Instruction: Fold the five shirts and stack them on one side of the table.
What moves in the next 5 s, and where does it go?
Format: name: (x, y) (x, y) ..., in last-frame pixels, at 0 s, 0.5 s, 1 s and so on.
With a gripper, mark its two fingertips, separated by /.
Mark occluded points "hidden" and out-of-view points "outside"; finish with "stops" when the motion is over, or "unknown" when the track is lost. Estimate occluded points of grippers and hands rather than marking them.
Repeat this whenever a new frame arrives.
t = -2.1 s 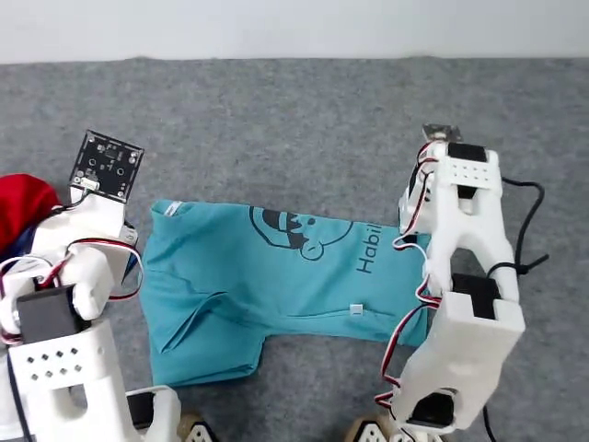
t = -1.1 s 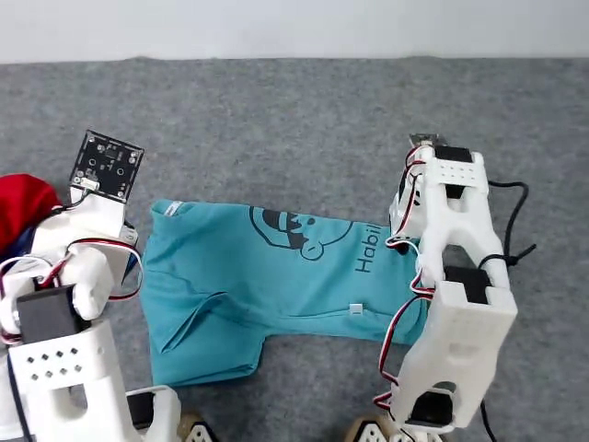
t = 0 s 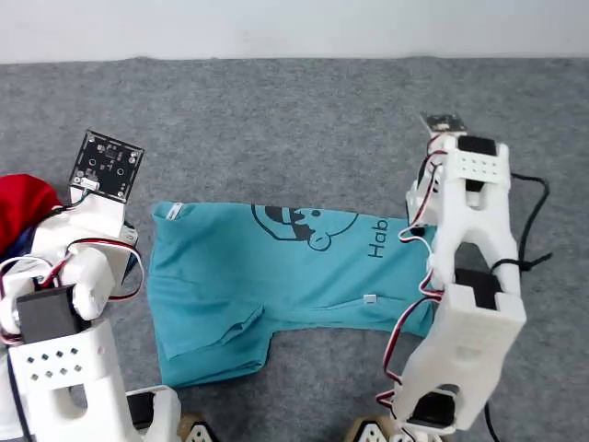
teal printed shirt: (276, 280) (276, 280) (281, 283) (281, 283) (282, 284) (282, 284) (282, 284) (281, 284) (280, 284) (287, 277) (296, 268)
left gripper: (110, 269)/(120, 272) (113, 276)/(122, 279) (113, 276)/(122, 279) (107, 279)/(117, 282) (64, 298)/(75, 300) (24, 316)/(36, 317) (21, 317)/(33, 318) stops
right gripper: (415, 238)/(433, 237) (389, 261)/(406, 257) (417, 325)/(427, 318) (404, 296)/(418, 288) (329, 299)/(345, 286) (249, 324)/(265, 303) (224, 349)/(241, 321) (205, 368)/(220, 337) (207, 360)/(215, 344) (211, 324)/(217, 315) (224, 275)/(230, 268)

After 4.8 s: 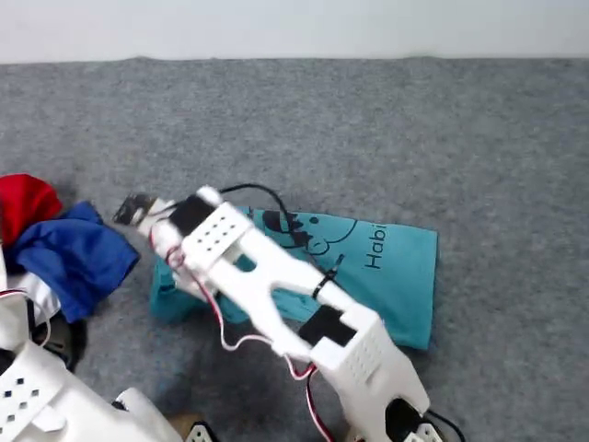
teal printed shirt: (294, 271) (306, 266) stops
left gripper: (18, 318)/(30, 319) (18, 318)/(30, 319) (18, 318)/(30, 319) (18, 318)/(30, 319) (22, 316)/(34, 317) (28, 313)/(40, 314) stops
right gripper: (214, 291)/(220, 284) (252, 262)/(260, 256) (239, 254)/(257, 239) (244, 239)/(266, 220) (254, 232)/(274, 217) (248, 225)/(266, 211) (235, 225)/(252, 210) (200, 267)/(214, 249) (208, 258)/(222, 241) (249, 253)/(265, 240) (278, 262)/(294, 251)

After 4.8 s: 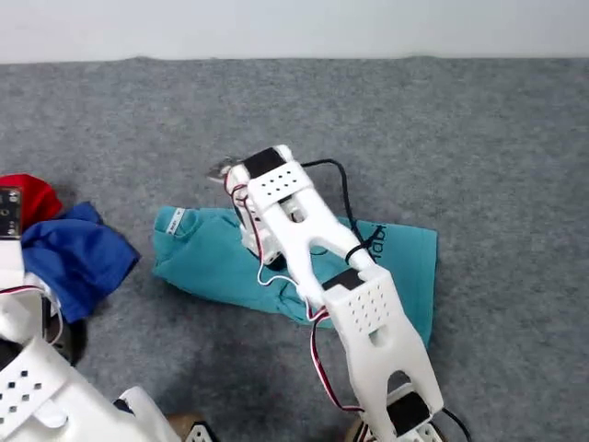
teal printed shirt: (304, 268) (304, 268) (304, 268) (304, 268) (304, 268) (315, 269) (366, 272) (392, 275) (359, 268) (333, 265) (315, 263)
right gripper: (275, 267)/(291, 256) (281, 255)/(299, 243) (310, 257)/(334, 249) (354, 269)/(387, 267) (390, 281)/(425, 283) (407, 287)/(418, 288) (465, 283)/(475, 285) (479, 282)/(489, 283) (400, 253)/(410, 250) (333, 245)/(343, 239) (285, 243)/(296, 236)

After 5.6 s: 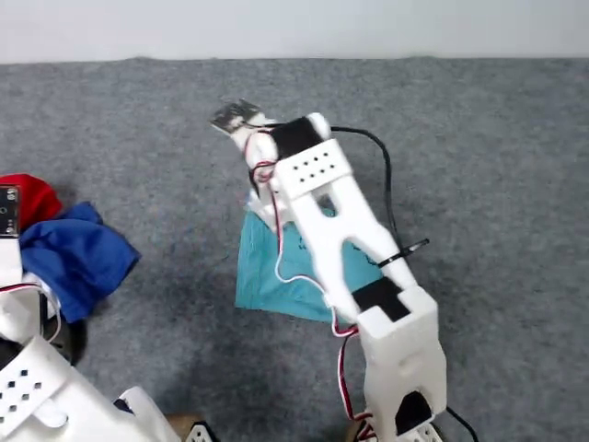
right gripper: (281, 234)/(297, 224) (278, 251)/(294, 240) (275, 269)/(290, 257) (254, 300)/(268, 287) (270, 268)/(285, 256) (314, 239)/(330, 230) (353, 233)/(371, 226) (359, 283)/(383, 277) (346, 287)/(379, 282) (341, 308)/(364, 300) (367, 288)/(376, 283)

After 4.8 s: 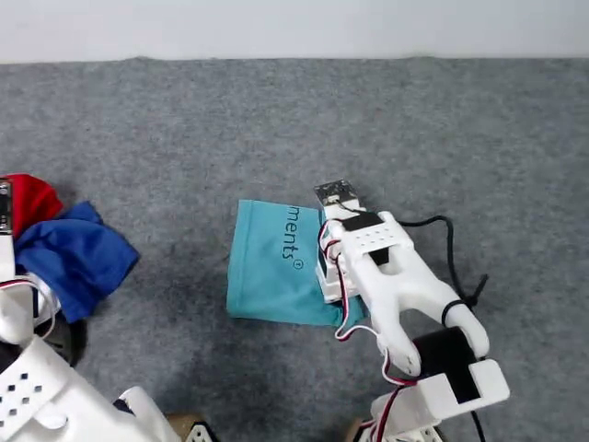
teal printed shirt: (303, 264) (331, 253) (349, 231) (349, 232) (350, 232) (350, 233) (350, 231) (393, 242) (517, 255) (549, 255) (549, 256)
right gripper: (346, 303)/(356, 299) (398, 266)/(405, 260) (409, 219)/(415, 212) (376, 219)/(411, 224) (355, 225)/(413, 247) (350, 231)/(415, 255) (355, 234)/(386, 245) (400, 240)/(411, 243) (523, 253)/(533, 256) (548, 254)/(561, 257) (525, 246)/(557, 252)

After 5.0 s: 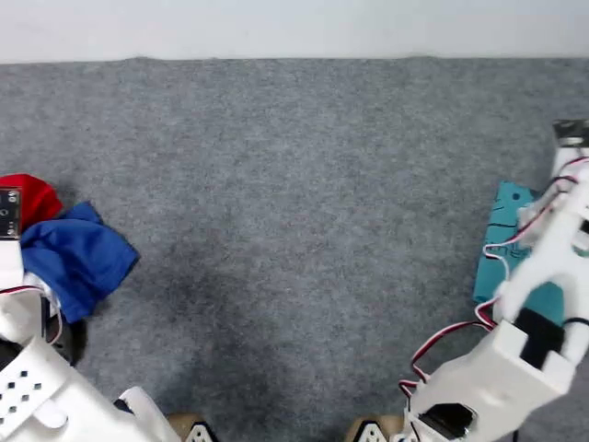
red shirt: (13, 212) (13, 212) (13, 212) (13, 212) (13, 209) (187, 183) (326, 172) (328, 223) (325, 234) stops
left gripper: (30, 315)/(42, 316) (34, 321)/(46, 322) (2, 308)/(17, 311) outside outside outside (260, 179)/(273, 187) (243, 225)/(273, 241) (134, 246)/(167, 252) (54, 264)/(88, 263) (33, 274)/(65, 270)
right gripper: (525, 246)/(557, 252) (482, 269)/(513, 272) (465, 301)/(495, 304) (456, 326)/(485, 329) (456, 326)/(485, 329) (458, 322)/(489, 325) (460, 320)/(492, 322) (460, 320)/(492, 322) (403, 316)/(432, 307) (324, 311)/(350, 293) (253, 306)/(276, 283)

